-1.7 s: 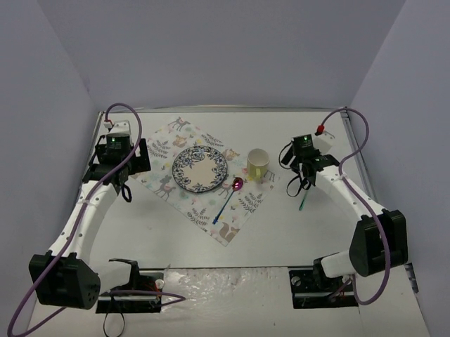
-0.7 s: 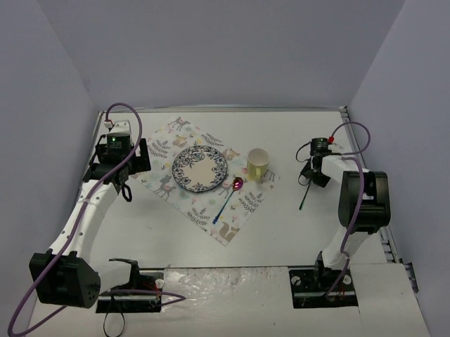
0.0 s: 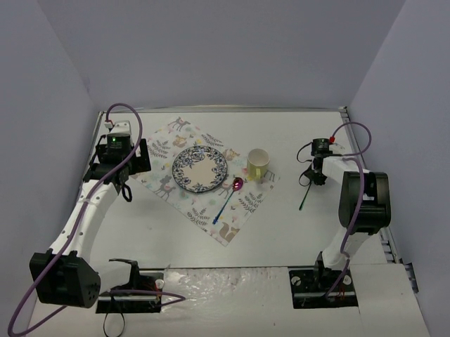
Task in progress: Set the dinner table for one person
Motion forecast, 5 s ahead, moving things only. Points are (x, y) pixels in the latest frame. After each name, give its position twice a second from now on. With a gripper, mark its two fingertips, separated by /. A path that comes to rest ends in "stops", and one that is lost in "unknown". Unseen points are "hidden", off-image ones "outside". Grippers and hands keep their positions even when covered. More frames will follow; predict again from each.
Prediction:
iridescent metal fork: (310, 185) (308, 186) (302, 188) (288, 178) (286, 176) (286, 175) (285, 174) (282, 173) (279, 174) (247, 159) (194, 140)
robot's left gripper: (115, 167)/(143, 163) (115, 167)/(143, 163) (134, 165)/(162, 164) (209, 167)/(234, 178) (256, 183)/(277, 196) (266, 186)/(282, 197) (270, 188)/(279, 195) (273, 190)/(274, 192) (268, 195)/(269, 196) (257, 187)/(258, 188) (199, 156)/(202, 156)
robot's right gripper: (311, 179)/(316, 182) (310, 180)/(313, 182) (305, 185)/(306, 186) (291, 171)/(293, 172) (288, 171)/(289, 172) (287, 171)/(288, 172) (285, 172)/(287, 173) (284, 173)/(285, 174) (279, 171)/(287, 176) (278, 157)/(301, 170) (286, 142)/(314, 151)

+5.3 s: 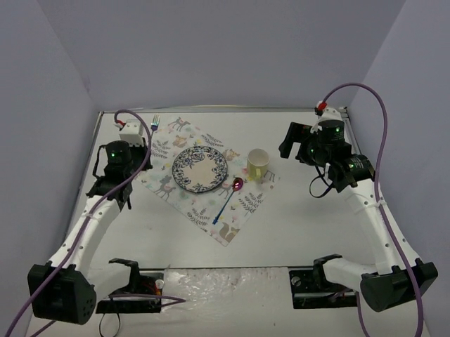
iridescent metal fork: (150, 140) (149, 150) (156, 147) (158, 149) (161, 150) (161, 153) stops
robot's left gripper: (148, 151)/(151, 152) (146, 157)/(148, 158) (152, 153)/(154, 154) (155, 154)/(156, 155) (157, 156)/(158, 157) (155, 158)/(158, 159) (146, 156)/(158, 160) (115, 131)/(141, 131) (143, 160)/(164, 153) (153, 171)/(172, 161) (154, 168)/(173, 158)
robot's right gripper: (280, 147)/(307, 151) (275, 156)/(301, 158) (275, 157)/(300, 159) (273, 159)/(298, 161) (273, 162)/(298, 163) (273, 164)/(298, 165) (274, 163)/(299, 165) (285, 157)/(312, 158) (285, 161)/(313, 162) stops

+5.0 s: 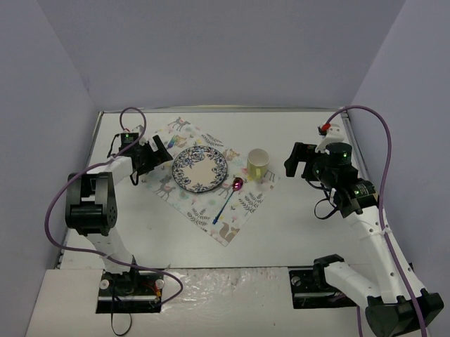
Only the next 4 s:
robot's left gripper: (154, 168)/(173, 158) (153, 170)/(172, 160) (151, 170)/(171, 161) (150, 169)/(169, 160) (152, 169)/(172, 161) (108, 146)/(138, 139) (81, 194)/(115, 184) (87, 203)/(119, 193) (86, 201)/(118, 191)
robot's right gripper: (286, 163)/(313, 164) (286, 164)/(313, 165) (286, 164)/(313, 165) (286, 164)/(313, 165) (287, 163)/(314, 165) (301, 161)/(331, 162) (323, 172)/(356, 176) (326, 177)/(359, 183) (327, 176)/(360, 182)

